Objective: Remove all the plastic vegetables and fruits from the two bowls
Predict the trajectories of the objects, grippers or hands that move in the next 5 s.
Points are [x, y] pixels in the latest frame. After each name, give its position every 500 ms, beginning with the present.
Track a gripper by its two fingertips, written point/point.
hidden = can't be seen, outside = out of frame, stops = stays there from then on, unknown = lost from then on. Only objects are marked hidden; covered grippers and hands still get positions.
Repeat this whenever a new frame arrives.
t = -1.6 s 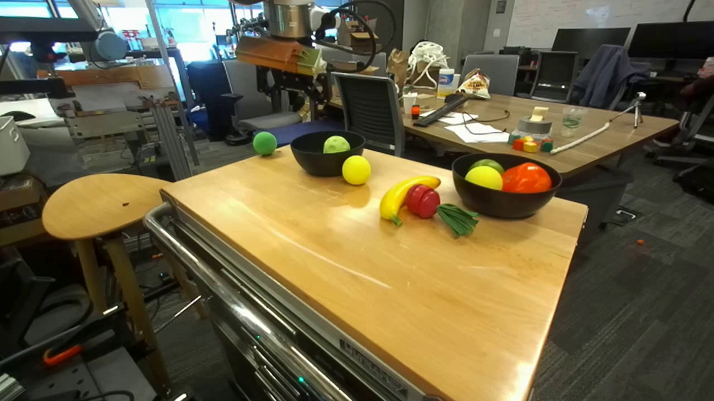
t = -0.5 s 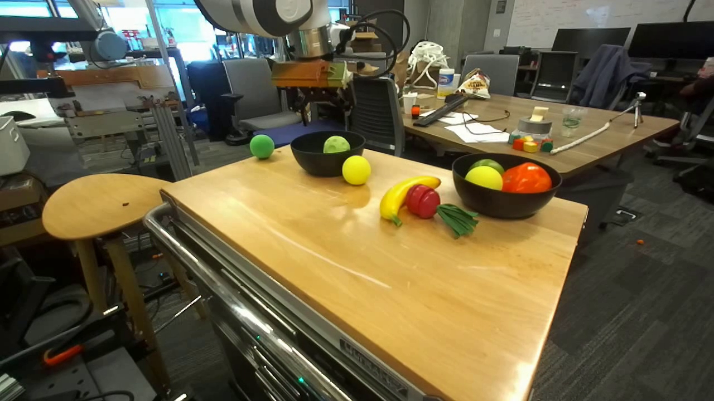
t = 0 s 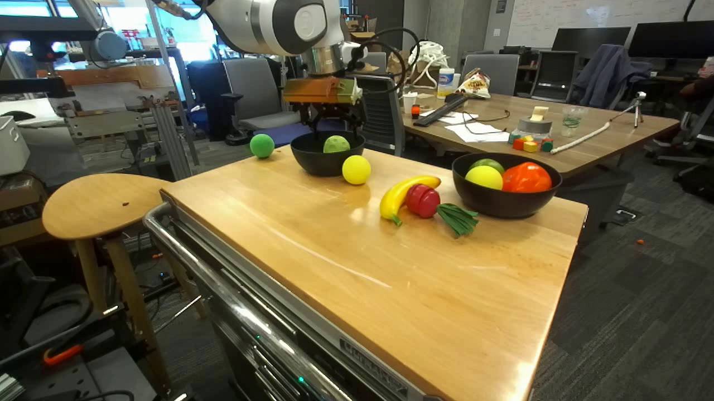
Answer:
light green apple: [337, 149] [333, 135] [329, 122] [318, 119] [290, 140] [262, 161] [244, 174] stops
gripper: [355, 140]/[321, 141] [357, 151]/[323, 150] [349, 149]/[328, 148] [317, 105]/[302, 107] [262, 149]/[246, 150] [254, 174]/[226, 175] [284, 99]/[243, 103] [340, 95]/[300, 95] [354, 129]/[319, 126] [350, 144]/[314, 141] [349, 162]/[314, 160]

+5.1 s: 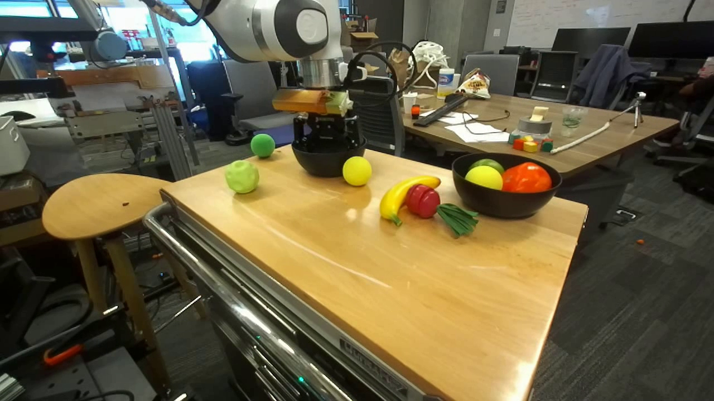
small red strawberry: hidden hidden [318, 122] [292, 101] [279, 133] [287, 175] [277, 195] stops
gripper: [348, 164]/[314, 162] [342, 167]/[322, 166] [335, 124]/[316, 123] [304, 92]/[282, 92] [292, 146]/[269, 144] [300, 189]/[277, 185] [319, 188]/[282, 181] [373, 89]/[326, 87] [414, 66]/[364, 64] [440, 76]/[395, 69] [507, 130]/[463, 120]

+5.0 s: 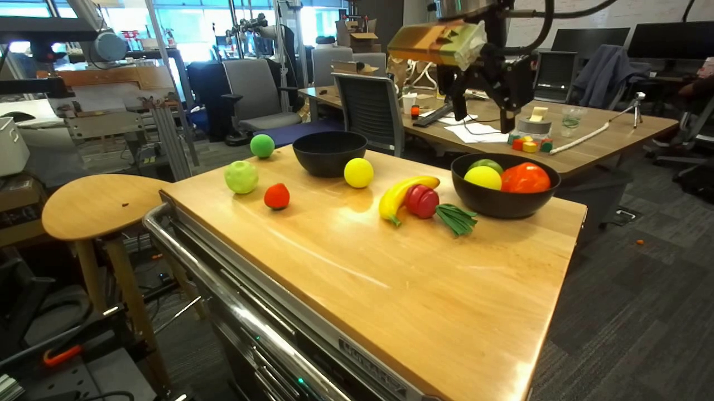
yellow lemon: [483, 184] [483, 184] [484, 183] [485, 181] [484, 179] [454, 172] [434, 151] [397, 142] [371, 170] [362, 193] [361, 199]
large red apple: [525, 183] [525, 183] [528, 181] [533, 177] [530, 178] [493, 182] [478, 184] stops
green bell pepper: [486, 175] [486, 175] [491, 174] [502, 172] [503, 172] [479, 172] [467, 174] stops
black bowl: [505, 186] [505, 186] [509, 184] [516, 179] [515, 180] [484, 182] [474, 183] stops
gripper: [507, 130]/[463, 120] [500, 148]/[458, 135] [496, 187]/[456, 171] [489, 189]/[465, 178] [480, 185]/[467, 177] [448, 180]/[439, 173] [431, 156]/[422, 149] [394, 142]/[384, 135] [364, 179]/[353, 171] [372, 191]/[346, 174] [418, 131]/[383, 109]

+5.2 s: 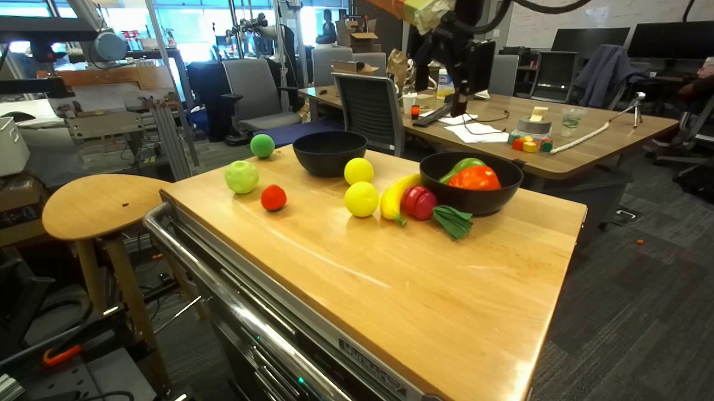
large red apple: [474, 185] [474, 185] [474, 185] [478, 184] [484, 182] [490, 180] [491, 176] stops
gripper: [455, 116]/[421, 94] [467, 136]/[432, 113] [480, 176]/[442, 156] [497, 190]/[458, 170] [513, 199]/[474, 179] [511, 195]/[477, 177] [502, 166]/[481, 157] [479, 157]/[478, 156] [484, 155]/[462, 148] [490, 160]/[454, 145] [501, 167]/[465, 150]

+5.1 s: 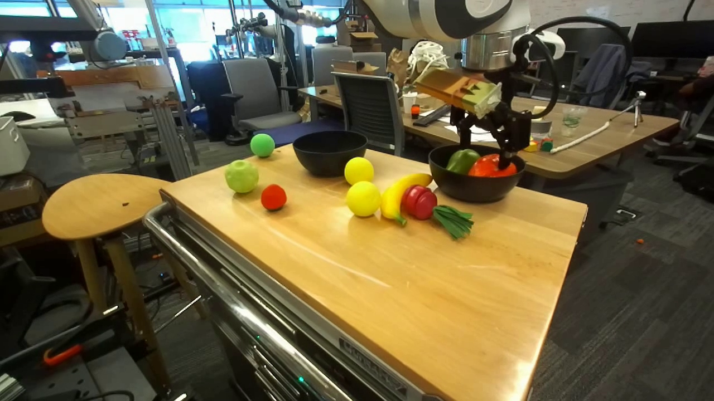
large red apple: [492, 173] [489, 173] [489, 173] [488, 155] [423, 128] [338, 160] [312, 207] [314, 216] stops
gripper: [503, 168]/[466, 151] [512, 179]/[475, 161] [511, 182]/[480, 167] [514, 166]/[480, 154] [447, 123]/[411, 112] [362, 160]/[322, 145] [326, 208]/[284, 196] [343, 207]/[295, 201] [346, 111]/[294, 102] [413, 89]/[364, 73] [410, 94]/[366, 79]

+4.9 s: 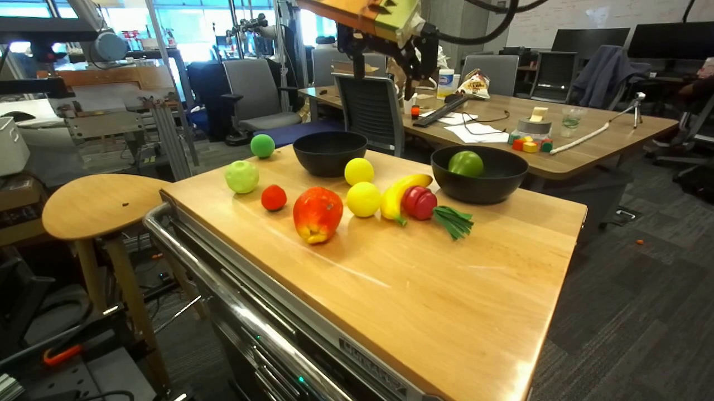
green bell pepper: [466, 167] [466, 167] [466, 167] [466, 167] [469, 168] [477, 172] [485, 171] [480, 149] [461, 160] [446, 193] [438, 253]
gripper: [408, 97]/[361, 81] [450, 92]/[409, 77] [513, 146]/[470, 130] [511, 160]/[471, 142] [494, 172]/[457, 154] [498, 189]/[461, 171] [510, 199]/[480, 185] [507, 145]/[475, 133] [478, 116]/[443, 103] [481, 214]/[443, 190] [468, 271]/[431, 240]

